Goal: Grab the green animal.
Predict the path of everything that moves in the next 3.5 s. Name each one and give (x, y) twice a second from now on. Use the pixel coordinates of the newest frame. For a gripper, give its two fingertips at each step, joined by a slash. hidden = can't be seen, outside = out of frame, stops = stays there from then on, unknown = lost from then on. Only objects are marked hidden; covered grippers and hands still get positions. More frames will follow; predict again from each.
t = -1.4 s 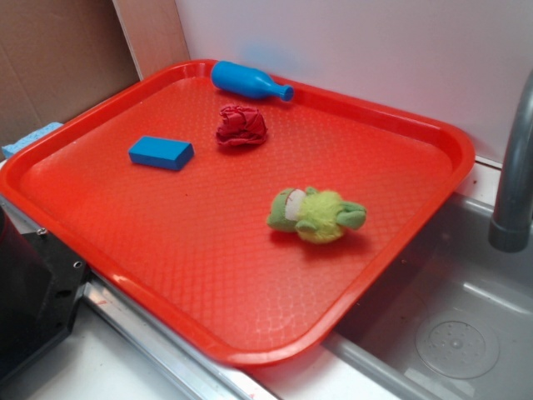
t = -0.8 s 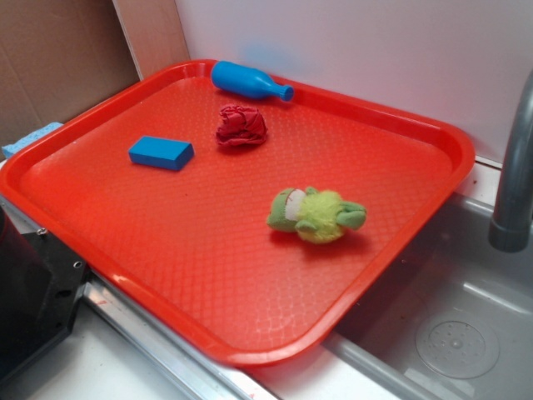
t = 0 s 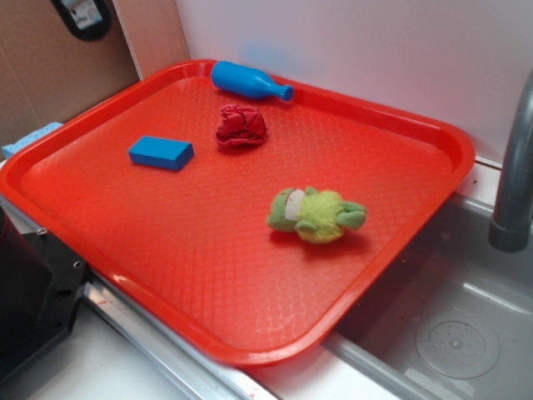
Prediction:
green plush animal: (316, 216) (316, 216) (316, 216) (318, 218) (307, 203) (280, 160) (252, 117) (157, 46)
robot's right gripper: (103, 12)/(112, 37) (210, 57)/(197, 101) (286, 118)/(268, 168) (320, 185)/(293, 234) (327, 222)/(300, 268) (324, 225)/(307, 262) (244, 134)/(251, 163) (142, 58)/(167, 76)

